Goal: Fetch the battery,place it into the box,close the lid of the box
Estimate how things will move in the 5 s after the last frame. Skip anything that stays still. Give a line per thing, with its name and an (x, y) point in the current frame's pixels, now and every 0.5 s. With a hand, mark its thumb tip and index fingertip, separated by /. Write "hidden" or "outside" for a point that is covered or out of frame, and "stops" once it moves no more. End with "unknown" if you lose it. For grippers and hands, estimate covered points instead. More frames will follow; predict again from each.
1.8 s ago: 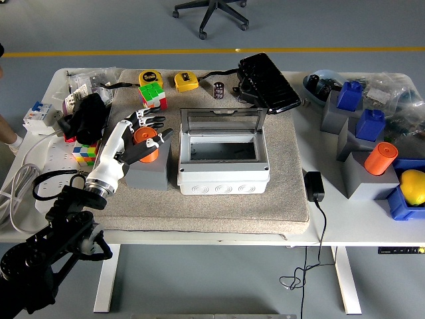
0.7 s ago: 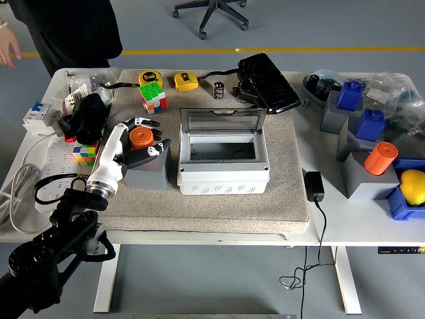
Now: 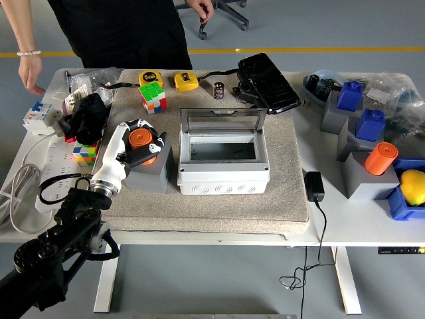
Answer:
orange cylindrical battery: (143, 146) (159, 135) (196, 135) (240, 146) (235, 144) (227, 142) (220, 151) hidden hidden hidden hidden
left robot hand: (165, 134)/(157, 133) (185, 127)/(176, 126) (225, 135)/(215, 123) (265, 157)/(259, 127) (254, 154)/(254, 129) (247, 152)/(245, 127) (260, 158)/(251, 125) (287, 143)/(273, 106) (292, 115)/(275, 83) (260, 110)/(243, 80) (246, 119)/(229, 93)
human hand on the left: (31, 89)/(44, 92) (65, 58)/(76, 63) (83, 44)/(92, 49) (78, 50)/(87, 55) (79, 53)/(88, 57) (82, 54)/(90, 57) (82, 54)/(90, 58) (82, 54)/(90, 58) (84, 54)/(92, 58) stops
human hand on the right: (204, 17)/(205, 22) (208, 63)/(212, 73) (209, 97)/(216, 109) (207, 107)/(216, 121) stops

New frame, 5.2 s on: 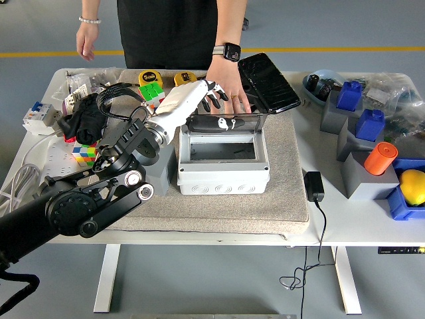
transparent box lid: (223, 123) (224, 136) (223, 146) stops
left robot hand: (244, 122)/(227, 99) (248, 142)/(232, 120) (237, 134)/(222, 114) (188, 79)/(178, 61) (136, 47)/(126, 29) (124, 43)/(113, 26) (117, 46)/(105, 29) (120, 54)/(109, 38) (125, 58)/(112, 43) stops
right robot hand: outside outside outside outside (413, 298)/(408, 315) (415, 291)/(409, 307) (412, 287)/(407, 303) (411, 292)/(406, 309) (412, 297)/(407, 314) (415, 299)/(409, 316) (415, 299)/(410, 316)
human hand on the left: (86, 55)/(94, 58) (89, 53)/(97, 56) (91, 32)/(99, 35) (68, 15)/(73, 18) outside outside outside outside outside outside outside
human hand on the right: (208, 106)/(216, 121) (208, 104)/(217, 123) (197, 91)/(207, 105) (150, 43)/(157, 45) (78, 37)/(82, 50) outside outside outside outside outside outside

